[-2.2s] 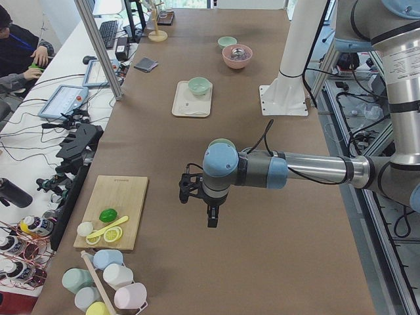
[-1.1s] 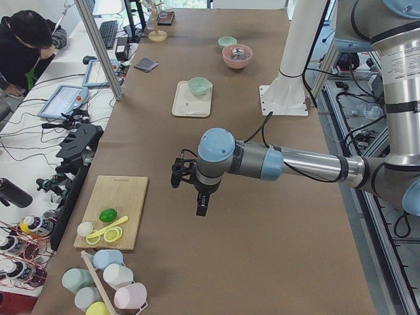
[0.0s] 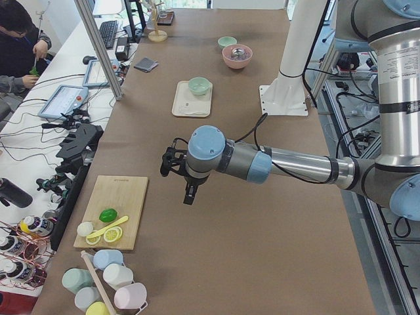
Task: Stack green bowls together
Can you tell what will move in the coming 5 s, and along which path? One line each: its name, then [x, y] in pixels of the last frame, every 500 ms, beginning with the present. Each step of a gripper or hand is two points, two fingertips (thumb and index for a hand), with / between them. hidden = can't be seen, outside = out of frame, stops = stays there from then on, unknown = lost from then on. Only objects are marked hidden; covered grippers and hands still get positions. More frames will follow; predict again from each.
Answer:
green bowl: hidden hidden hidden hidden [222, 150] [221, 148] [221, 145] [213, 123] [205, 101] [198, 88] [193, 79]
hand on the right: [33, 52]/[37, 59] [36, 53]/[39, 60] [39, 55]/[41, 61] [43, 57]/[45, 61] [46, 58]/[48, 61] stops
robot's left gripper: [188, 199]/[194, 175] [194, 181]/[197, 159] [204, 171]/[206, 153] [215, 168]/[218, 152] [219, 166]/[221, 155] [220, 162]/[220, 161] [219, 154]/[220, 154] [213, 136]/[213, 136] [207, 110]/[207, 110] [199, 94]/[199, 93] [198, 85]/[198, 85]
robot's right gripper: [210, 4]/outside [211, 13]/[208, 7] [211, 17]/[209, 11] stops

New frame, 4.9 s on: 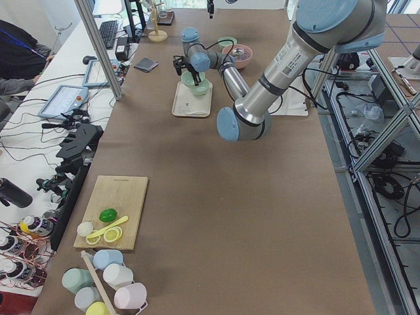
hand on the right: [47, 58]/[49, 61] [47, 58]/[49, 61] [47, 58]/[49, 61] [47, 58]/[49, 61] [47, 58]/[49, 61] [47, 58]/[49, 61] [46, 58]/[48, 61] [44, 58]/[47, 61] [41, 59]/[45, 63] [31, 62]/[35, 70] [31, 69]/[36, 77]
robot's left gripper: [197, 86]/[197, 86] [202, 86]/[202, 86] [202, 85]/[202, 85] [203, 87]/[202, 87] [202, 89]/[202, 88] [202, 89]/[202, 89] [202, 90]/[202, 89] [202, 90]/[202, 90] [203, 90]/[201, 85] [206, 98]/[203, 86] [201, 119]/[202, 105]

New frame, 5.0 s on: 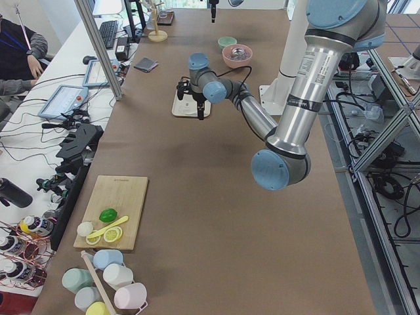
green bowl: [227, 43] [227, 43] [227, 43] [227, 43] [227, 43] [226, 43] [211, 43] [196, 42] [187, 42] [187, 44] [189, 54]
hand on the left: [34, 80]/[37, 81] [32, 65]/[37, 68] [30, 56]/[37, 60] stops
robot's left gripper: [201, 120]/[202, 106] [186, 154]/[193, 138] [184, 174]/[194, 158] [184, 175]/[194, 158] [184, 175]/[194, 158] [184, 175]/[194, 158] [184, 175]/[194, 158] [185, 175]/[194, 159] [186, 177]/[195, 160] [185, 178]/[194, 161] [180, 192]/[192, 174]
robot's right gripper: [213, 23]/[213, 17] [220, 27]/[220, 22] [222, 34]/[222, 29] [225, 38]/[225, 33] [227, 39]/[227, 37] [227, 39]/[227, 38] [217, 36]/[217, 36] [196, 34]/[196, 33] [190, 36]/[190, 35] [190, 38]/[190, 38] [192, 47]/[193, 47]

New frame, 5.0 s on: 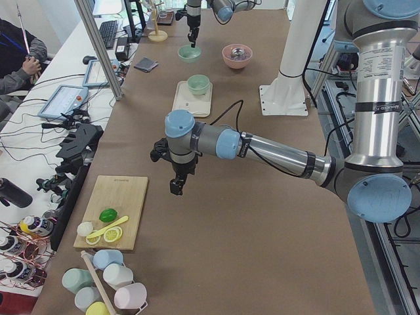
green bowl: [189, 54] [195, 65] [199, 75] [198, 79] [198, 80] stops
robot's left gripper: [180, 192]/[192, 174] [181, 204]/[194, 185] stops
robot's right gripper: [192, 47]/[193, 47] [199, 61]/[199, 61] [203, 68]/[203, 68] [202, 73]/[202, 73] [201, 74]/[201, 74] [201, 75]/[201, 74] [201, 75]/[201, 75] [202, 76]/[202, 75] [201, 77]/[202, 76] [201, 78]/[201, 77] [200, 77]/[202, 74]

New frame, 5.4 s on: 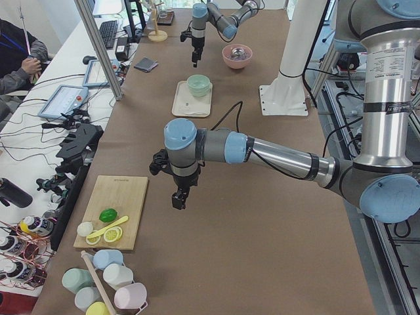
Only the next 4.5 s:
robot's left gripper: [183, 207]/[194, 186] [192, 215]/[200, 193] [197, 220]/[204, 198] [200, 228]/[206, 205] [197, 226]/[204, 203] [195, 225]/[203, 203] [191, 222]/[200, 200] stops
robot's right gripper: [195, 67]/[198, 61] [192, 42]/[193, 35] [199, 19]/[198, 12] [213, 6]/outside [216, 6]/outside [214, 8]/[214, 1] stops

